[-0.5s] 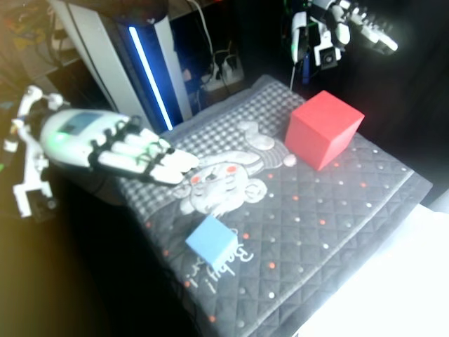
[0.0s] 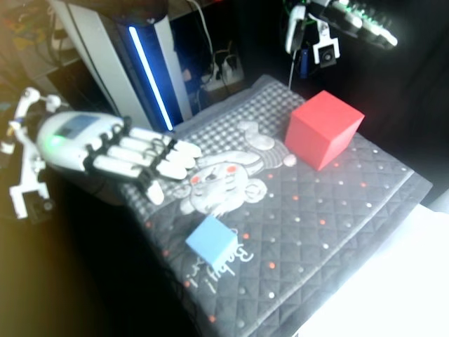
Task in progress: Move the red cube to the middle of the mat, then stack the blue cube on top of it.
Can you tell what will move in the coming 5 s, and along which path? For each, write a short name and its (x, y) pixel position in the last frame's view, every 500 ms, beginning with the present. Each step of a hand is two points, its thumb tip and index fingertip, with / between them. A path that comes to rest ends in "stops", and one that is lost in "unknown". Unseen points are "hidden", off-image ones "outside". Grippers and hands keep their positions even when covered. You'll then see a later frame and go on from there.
red cube: (323, 130) (319, 125) (314, 120) (284, 143) (263, 162) stops
light blue cube: (213, 242) (213, 242) (213, 242) (213, 242) (213, 242) (213, 242) (213, 242) hidden (204, 206) (230, 151) (253, 124)
left robot hand: (132, 157)/(200, 152) (131, 160)/(198, 156) (129, 162)/(195, 161) (129, 163)/(195, 161) (134, 170)/(201, 170) (146, 189)/(216, 193) (166, 213)/(237, 224) (184, 219)/(244, 225) (182, 188)/(239, 176) (201, 141)/(275, 106) (230, 114)/(289, 95)
right robot hand: (288, 52)/(360, 27) (286, 71)/(341, 64) (285, 91)/(322, 101) (260, 114)/(286, 137) (246, 120)/(277, 144) (259, 99)/(314, 110) (271, 86)/(343, 80) (283, 85)/(361, 74) (289, 83)/(372, 70) (296, 82)/(382, 71) (301, 81)/(388, 72)

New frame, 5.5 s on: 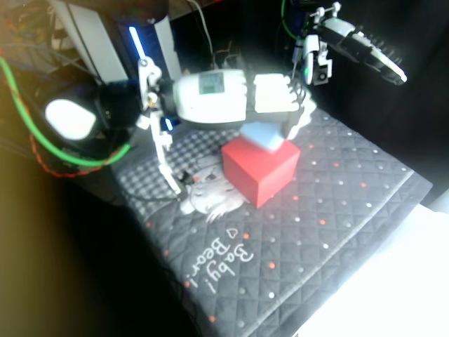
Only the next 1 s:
light blue cube: (265, 126) (265, 137) (265, 137)
left robot hand: (240, 114)/(313, 105) (237, 112)/(319, 94) (188, 125)/(270, 107)
right robot hand: (307, 84)/(390, 72) (307, 84)/(389, 72) (300, 74)/(383, 69)

